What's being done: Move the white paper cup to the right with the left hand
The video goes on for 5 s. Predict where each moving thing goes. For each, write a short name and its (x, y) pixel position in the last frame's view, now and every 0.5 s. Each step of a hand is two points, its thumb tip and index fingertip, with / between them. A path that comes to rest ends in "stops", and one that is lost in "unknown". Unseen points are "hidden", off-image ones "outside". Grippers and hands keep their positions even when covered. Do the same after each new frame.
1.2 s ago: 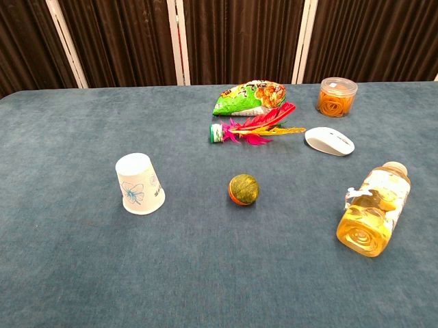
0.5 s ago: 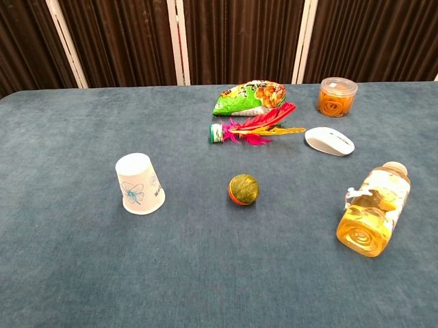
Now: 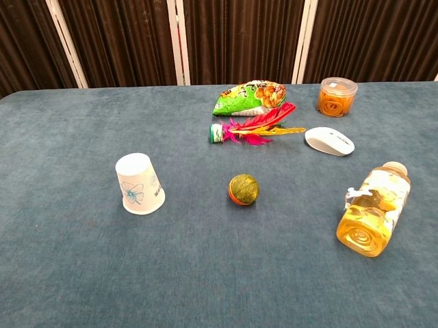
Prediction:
white paper cup with blue flower print: (140, 184) (140, 184) (140, 184) (140, 184) (138, 187) (153, 169) (203, 155) (236, 165) (242, 175) (243, 182) (243, 182)
left five-fingered robot hand: outside (30, 163)/(60, 105) (107, 179)/(142, 130) (112, 188)/(142, 146) (132, 187)/(148, 158) (155, 167)/(164, 144) (206, 153)/(214, 129) (243, 164)/(250, 138) (220, 171)/(238, 124) (172, 172)/(208, 87) (5, 189)/(42, 89)

